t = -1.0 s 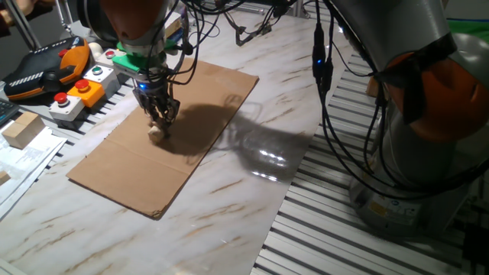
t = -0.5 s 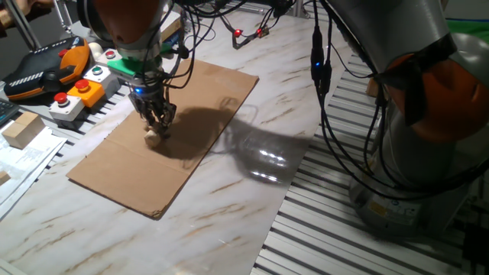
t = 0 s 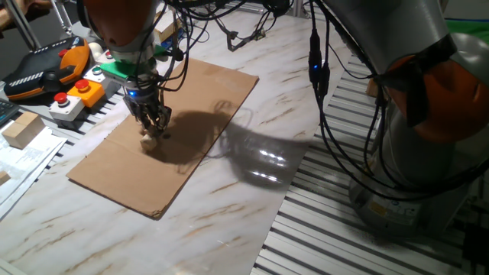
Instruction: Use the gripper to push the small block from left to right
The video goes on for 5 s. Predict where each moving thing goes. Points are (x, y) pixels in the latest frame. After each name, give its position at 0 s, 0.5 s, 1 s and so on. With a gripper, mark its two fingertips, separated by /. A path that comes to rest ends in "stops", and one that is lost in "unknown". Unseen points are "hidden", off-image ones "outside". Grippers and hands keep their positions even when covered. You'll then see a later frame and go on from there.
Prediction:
light wooden cube: (148, 143) (144, 147) (141, 151) (138, 154) (135, 159) (132, 161) (129, 164) (127, 167) (125, 170) (121, 174) (120, 177)
brown wooden cube: (157, 134) (153, 139) (150, 142) (147, 145) (143, 150) (141, 152) (138, 155) (135, 158) (134, 160) (131, 164) (129, 166)
gripper: (149, 126)/(158, 130) (146, 130)/(155, 134) (143, 134)/(152, 138) (140, 137)/(149, 141) (137, 141)/(146, 145) (135, 144)/(143, 148) (132, 145)/(141, 150) (130, 147)/(138, 151) (128, 150)/(136, 154) (125, 154)/(134, 159) (124, 157)/(132, 161)

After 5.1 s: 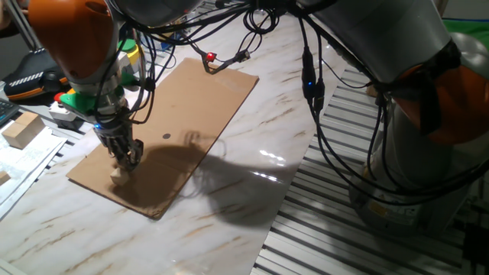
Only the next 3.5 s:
gripper: (123, 157)/(132, 162) (124, 158)/(133, 162) (125, 157)/(134, 161) (122, 155)/(136, 162) (118, 135)/(143, 146) (134, 124)/(150, 128) (152, 108)/(155, 108) (162, 101)/(162, 101)

